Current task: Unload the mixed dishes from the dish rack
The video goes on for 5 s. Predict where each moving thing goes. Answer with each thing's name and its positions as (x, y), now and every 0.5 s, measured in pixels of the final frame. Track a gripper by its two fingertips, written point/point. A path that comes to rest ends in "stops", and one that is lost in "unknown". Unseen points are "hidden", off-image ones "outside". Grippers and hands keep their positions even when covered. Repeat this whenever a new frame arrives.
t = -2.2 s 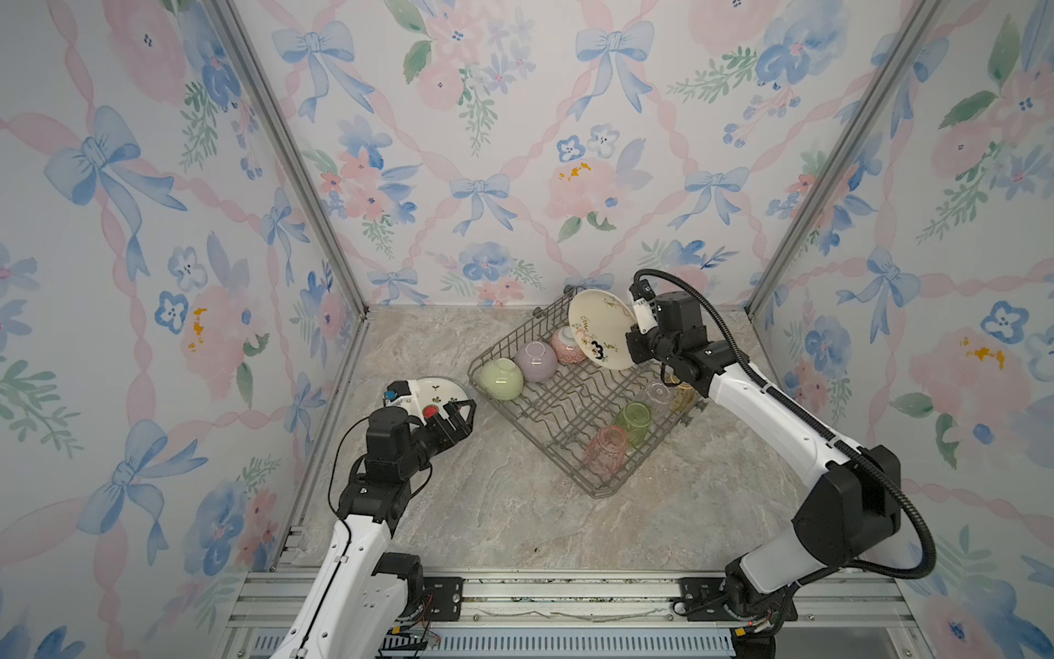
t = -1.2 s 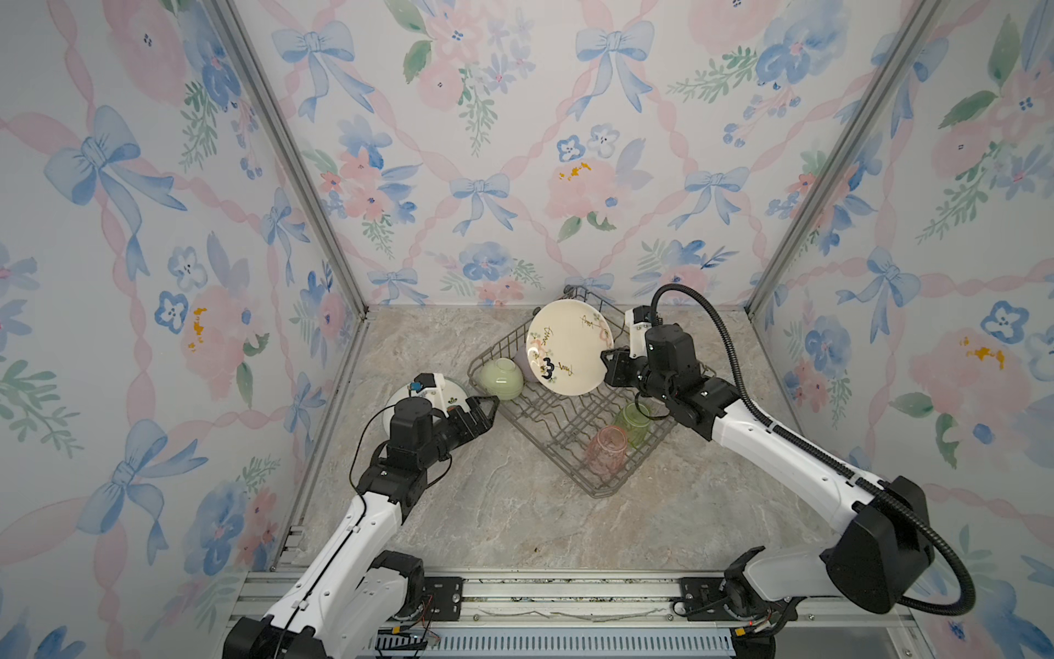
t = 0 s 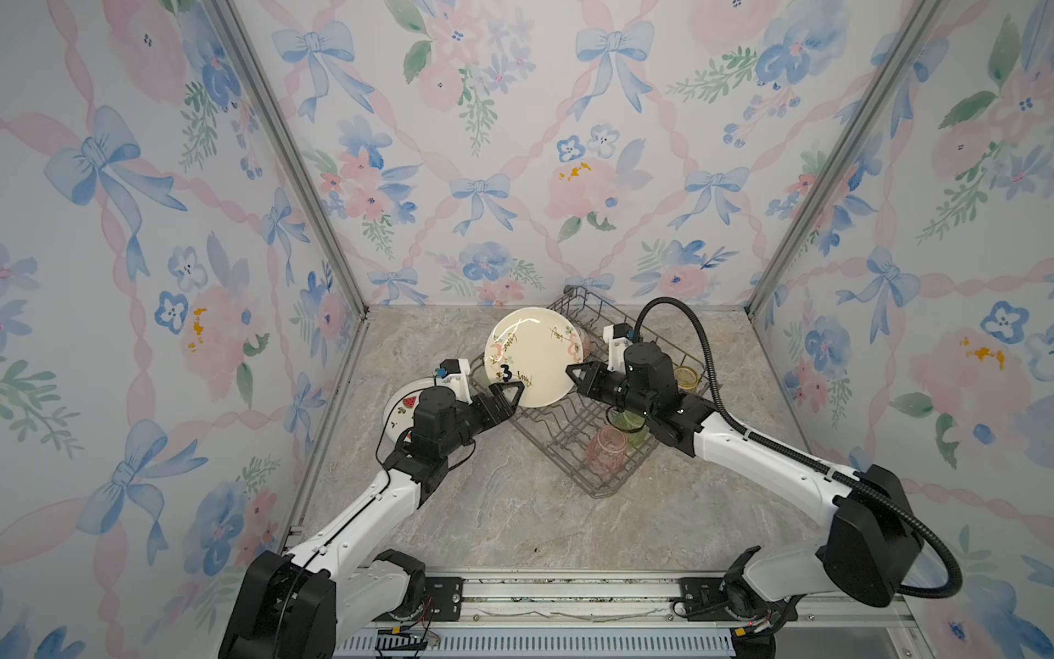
cream floral plate: (534, 358) (531, 357) (527, 356) (529, 356) (531, 359) (515, 365) (474, 362) (430, 376) (422, 394) (417, 409) (424, 410)
robot's left gripper: (498, 399)/(522, 386) (504, 392)/(519, 382) (508, 389)/(512, 386) (509, 388)/(512, 386) (510, 386)/(512, 385) (496, 394)/(497, 393) (456, 392)/(457, 391) (412, 408)/(413, 407) (403, 426)/(404, 424) (410, 439)/(410, 438) (415, 440)/(416, 438)
robot's right gripper: (567, 368)/(568, 369) (564, 370)/(565, 371) (560, 368)/(561, 369) (560, 368)/(562, 369) (554, 372)/(567, 378) (555, 363)/(582, 370) (566, 367)/(596, 372) (572, 375)/(603, 379) (576, 378)/(608, 382) (580, 380)/(613, 385) (583, 384)/(616, 388)

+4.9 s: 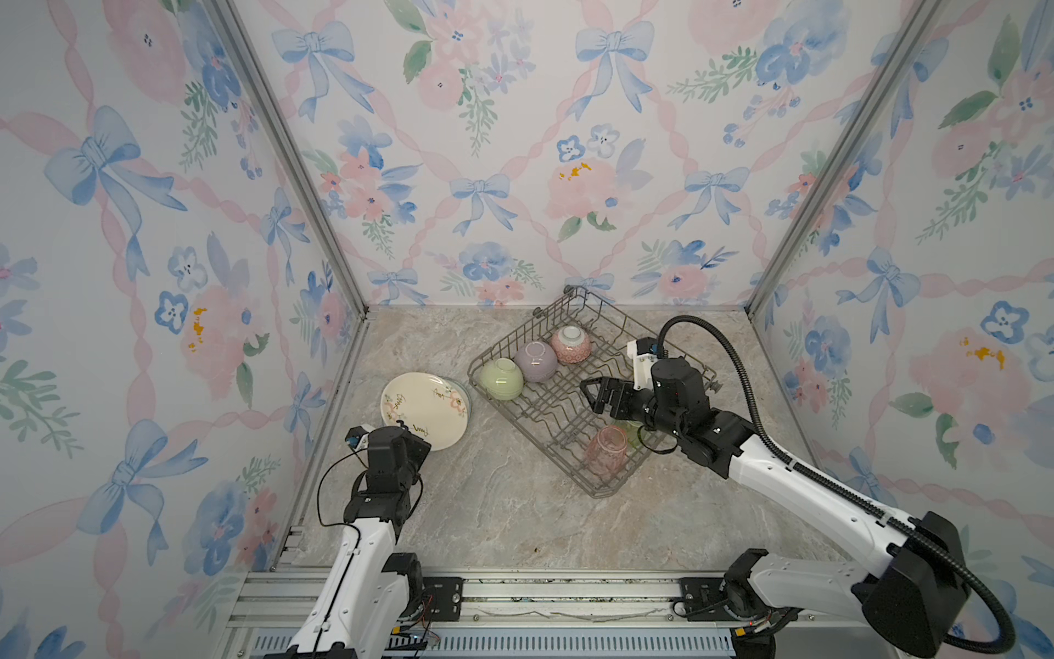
pink translucent cup: (608, 448) (608, 448) (608, 448) (608, 448) (608, 448) (608, 450) (629, 440) (646, 428) stops
green translucent cup: (632, 422) (632, 422) (632, 422) (632, 422) (632, 422) (632, 423) (642, 409) (648, 394) stops
light green bowl: (501, 379) (501, 379) (501, 379) (501, 379) (501, 379) (501, 379) (504, 400) (512, 420) (516, 426) stops
lavender bowl: (535, 361) (535, 361) (535, 361) (535, 361) (535, 361) (535, 361) (529, 374) (527, 386) stops
pink and white bowl: (570, 344) (570, 344) (570, 344) (570, 344) (570, 344) (570, 344) (556, 349) (544, 355) stops
clear cup: hidden hidden hidden (657, 397) (657, 397) (657, 397) (656, 382) (653, 366) stops
yellow translucent cup: hidden hidden hidden (680, 384) (680, 384) (680, 382) (672, 362) (660, 344) (654, 338) stops
robot's left gripper: (415, 440)/(415, 439) (410, 448)/(428, 414) (414, 442)/(433, 410) (421, 432)/(446, 405) (435, 413)/(467, 394) (435, 413)/(468, 394) (437, 414)/(469, 395) (444, 411)/(477, 394) (469, 406)/(504, 394) (497, 404)/(534, 398) (507, 418)/(544, 414)
robot's right gripper: (582, 384)/(615, 388) (590, 383)/(623, 387) (606, 380)/(639, 387) (656, 384)/(696, 397) (671, 419)/(698, 428) (668, 422)/(687, 429) (680, 402)/(694, 407) (679, 380)/(697, 386) (674, 367)/(708, 375) (639, 400)/(679, 404) (636, 417)/(676, 419)

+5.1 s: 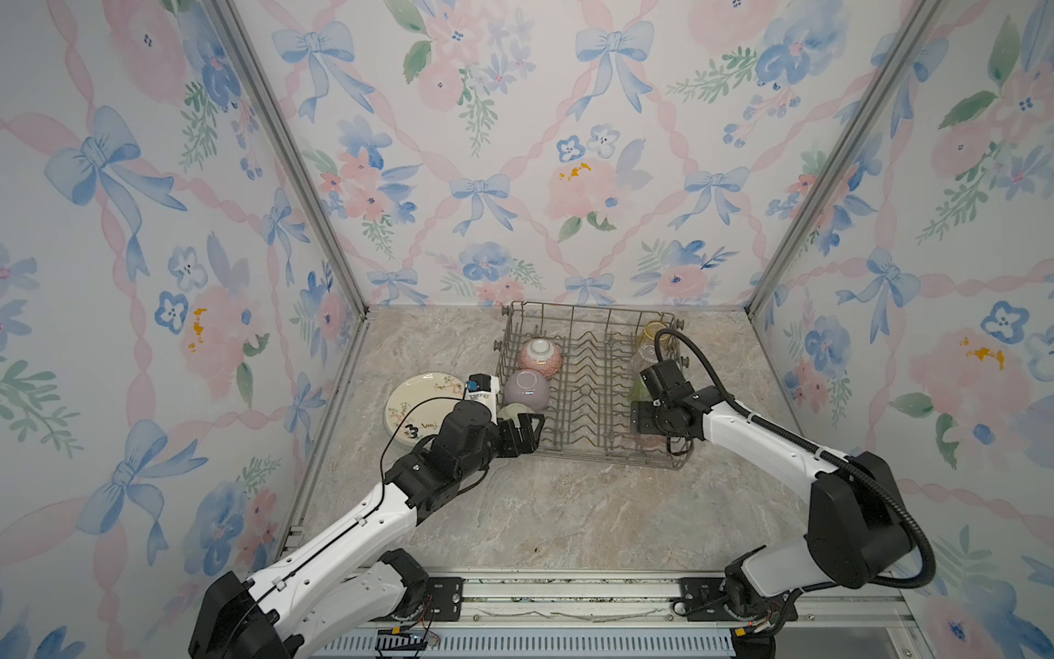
pink translucent cup: (652, 423) (651, 420) (650, 416) (648, 412) (645, 405) (640, 397) (631, 387) (619, 382) (604, 381) (590, 379) (581, 379)
robot's left gripper: (505, 422)/(543, 418) (500, 427)/(537, 423) (501, 430)/(538, 426) (500, 433)/(537, 428) (500, 433)/(537, 427) (502, 431)/(539, 425) (495, 417)/(529, 408) (499, 411)/(531, 403) (513, 403)/(540, 400) (539, 400)/(561, 402) (563, 390)/(578, 396)
robot's right gripper: (635, 420)/(673, 422) (634, 423)/(666, 424) (635, 418)/(666, 418) (636, 413)/(667, 414) (632, 404)/(663, 407) (625, 391)/(654, 397) (615, 382)/(641, 390) (605, 377)/(628, 387) (594, 374)/(614, 385) (578, 378)/(595, 388) (575, 379)/(591, 390)

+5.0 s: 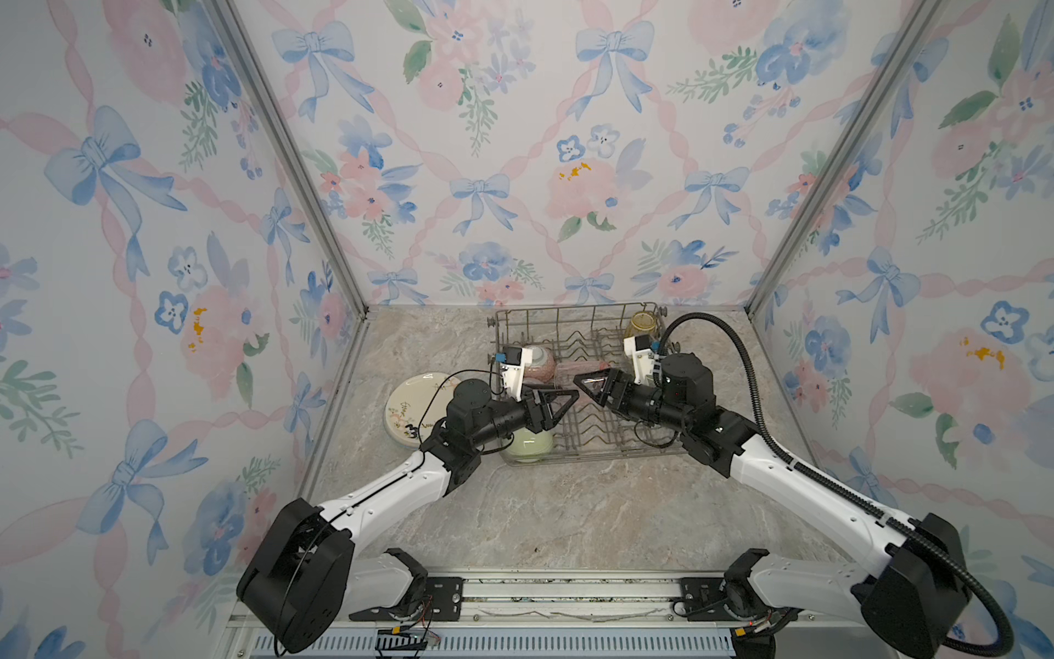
pink translucent cup: (581, 379) (578, 379) (578, 372) (575, 375) (560, 370) hidden hidden hidden (465, 351) stops
robot's left gripper: (563, 390)/(578, 396) (576, 392)/(583, 396) (583, 396)/(585, 398) (580, 393)/(581, 394) (569, 378)/(570, 378) (539, 360)/(541, 360) (485, 358)/(487, 358) (478, 345)/(479, 345) (472, 350)/(473, 350) (474, 361)/(475, 361) (470, 359)/(480, 359)
robot's right gripper: (575, 379)/(591, 390) (573, 381)/(587, 391) (577, 376)/(588, 387) (587, 383)/(605, 395) (596, 386)/(621, 398) (604, 389)/(633, 400) (620, 391)/(651, 402) (628, 400)/(661, 409) (631, 405)/(665, 415) stops

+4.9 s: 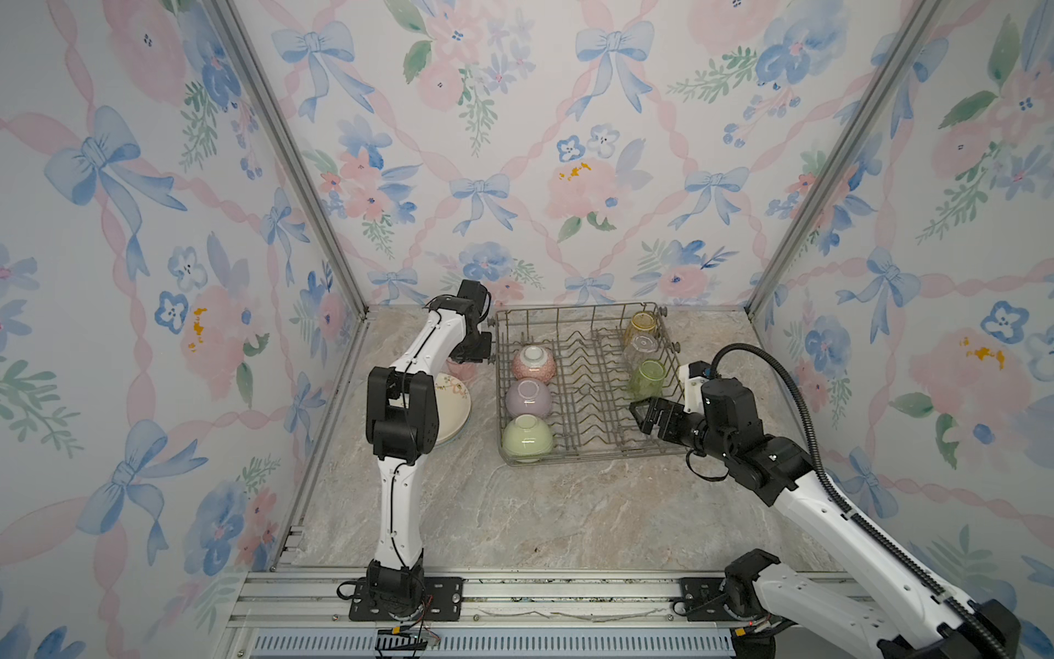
green translucent cup: (646, 379) (646, 379) (646, 379) (646, 379) (645, 381) (643, 384) (642, 386) (636, 393) (621, 398) (612, 394) (606, 386)
robot's left gripper: (471, 360)/(479, 360) (452, 351)/(488, 352) (449, 332)/(490, 332) (465, 364)/(511, 368) (486, 396)/(531, 404) (484, 410)/(528, 417) (497, 411)/(540, 417) (508, 408)/(550, 414) (503, 408)/(545, 412) (497, 410)/(540, 414) (504, 404)/(544, 407)
robot's right gripper: (632, 406)/(666, 416) (632, 407)/(667, 415) (637, 397)/(676, 405) (631, 378)/(666, 384) (630, 388)/(665, 392) (629, 376)/(664, 379) (632, 378)/(661, 382) (627, 387)/(656, 390) (604, 392)/(632, 396) (599, 389)/(627, 394) (593, 378)/(619, 386)

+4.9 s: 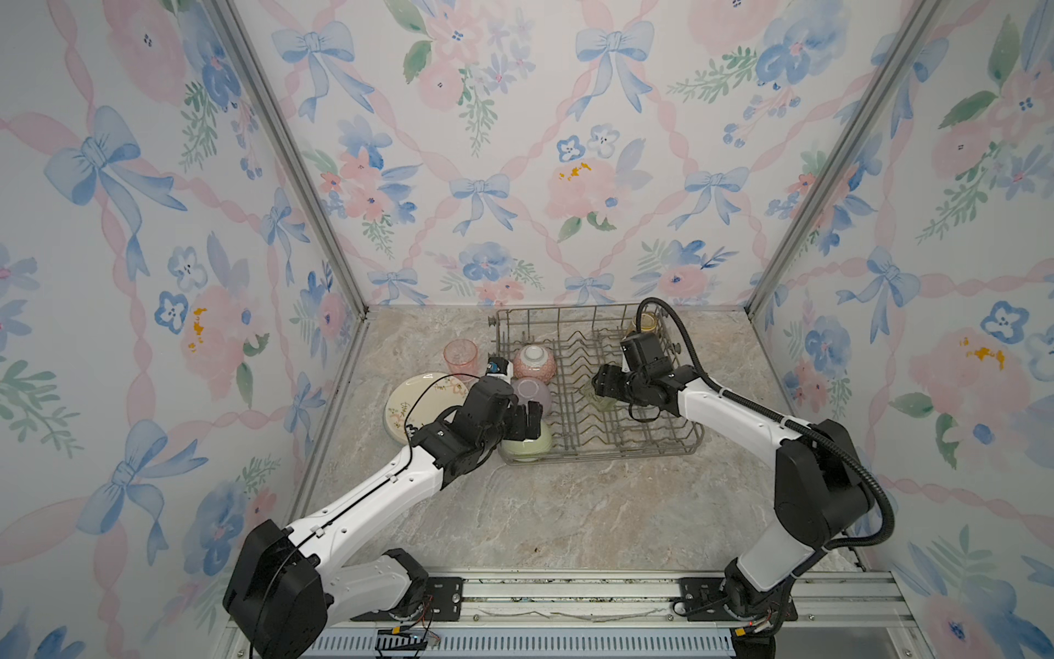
green translucent cup: (608, 387) (598, 379) (585, 374) (578, 371) (573, 368) (571, 365) (567, 358) (558, 366) (531, 349) hidden hidden
robot's left gripper: (500, 406)/(541, 409) (520, 401)/(554, 404) (543, 393)/(566, 395) (553, 387)/(572, 389) (562, 375)/(576, 377) (567, 374)/(575, 375) (575, 372)/(575, 372) (566, 377)/(566, 377) (545, 355)/(546, 355) (487, 329)/(488, 329) (453, 321)/(454, 320)
robot's right gripper: (594, 382)/(621, 388) (592, 371)/(615, 382) (579, 366)/(597, 378) (573, 364)/(588, 377) (570, 364)/(584, 378) (569, 362)/(580, 377) (569, 354)/(577, 371) (576, 360)/(593, 379) (591, 371)/(619, 387) (619, 380)/(653, 392) (633, 386)/(669, 396)

